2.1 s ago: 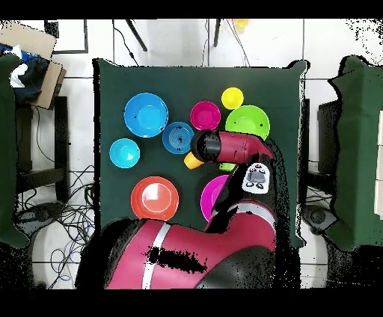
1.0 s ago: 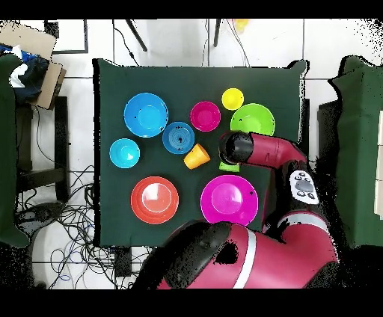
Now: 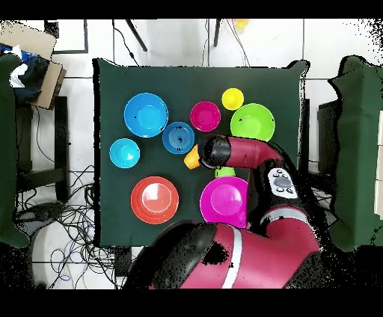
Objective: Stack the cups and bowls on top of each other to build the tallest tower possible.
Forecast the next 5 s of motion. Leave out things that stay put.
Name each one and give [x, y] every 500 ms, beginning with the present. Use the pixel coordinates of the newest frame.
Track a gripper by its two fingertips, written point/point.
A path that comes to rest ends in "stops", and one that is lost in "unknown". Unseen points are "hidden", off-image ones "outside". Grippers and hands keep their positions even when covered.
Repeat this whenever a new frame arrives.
gripper: [211, 145]/[221, 150] [194, 152]/[204, 156] [192, 154]/[202, 159] [193, 155]/[203, 160] [186, 153]/[196, 159] [171, 154]/[182, 160] [161, 159]/[172, 164] [173, 159]/[183, 165] [192, 160]/[202, 166] [199, 162]/[209, 168] [206, 163]/[216, 169]

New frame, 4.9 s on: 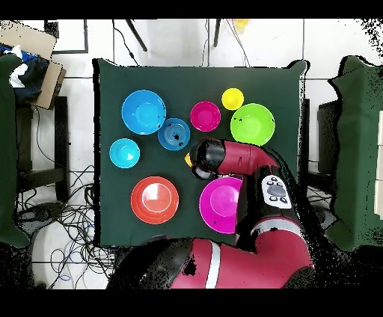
small green cup: [227, 166] hidden hidden hidden hidden hidden [245, 154] stops
gripper: [205, 163]/[214, 169] [209, 163]/[219, 168] [210, 161]/[220, 166] [207, 156]/[217, 160] [209, 151]/[219, 156] [212, 149]/[223, 155] [230, 145]/[241, 151] [230, 149]/[240, 155] [226, 153]/[235, 158] stops

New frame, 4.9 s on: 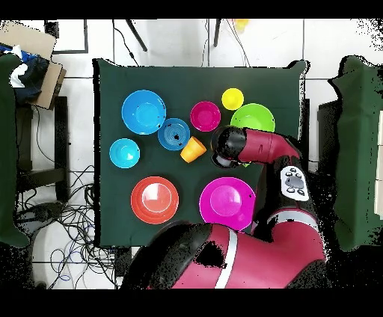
gripper: [226, 152]/[235, 158] [225, 152]/[235, 157] [230, 151]/[240, 157] [240, 154]/[249, 161] [234, 152]/[244, 158] [219, 143]/[229, 148] [205, 133]/[214, 139] [198, 130]/[208, 136] [200, 135]/[209, 141] [197, 138]/[206, 144] [190, 143]/[198, 151]

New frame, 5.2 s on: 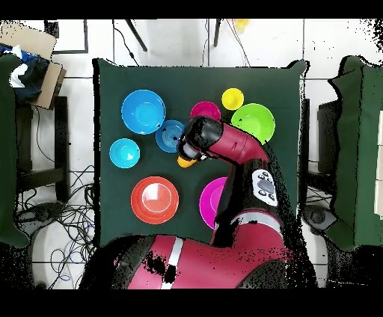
small orange cup: [189, 156] [187, 158] [184, 160] hidden hidden hidden [182, 167] hidden [182, 167] stops
gripper: [189, 145]/[197, 153] [186, 147]/[194, 155] [177, 152]/[185, 160] [162, 167]/[170, 176] [161, 182]/[169, 191] [191, 175]/[199, 183] [201, 165]/[210, 172] [196, 164]/[205, 171] [207, 163]/[216, 171] [224, 166]/[233, 175] [223, 167]/[232, 176]

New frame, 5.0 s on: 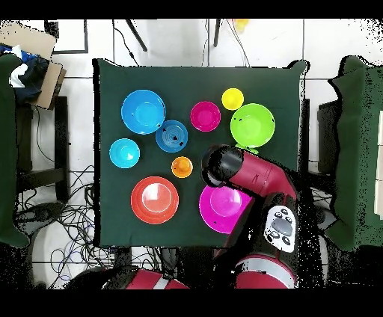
gripper: [223, 167]/[232, 176] [222, 168]/[230, 176] [217, 169]/[225, 178] [209, 169]/[218, 177] [203, 168]/[212, 176] [193, 167]/[202, 174] [189, 164]/[198, 171] [192, 165]/[201, 172] [194, 164]/[203, 171] stops

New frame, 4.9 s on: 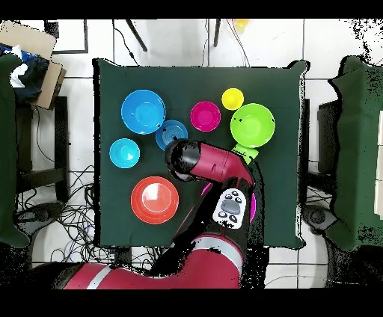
gripper: [195, 163]/[204, 170] [197, 164]/[205, 172] [199, 164]/[207, 172] [198, 165]/[207, 173] [198, 166]/[207, 175] [197, 171]/[207, 180] [194, 172]/[203, 181] [192, 178]/[200, 187] [199, 180]/[207, 190] [228, 189]/[236, 198] [231, 195]/[239, 203]

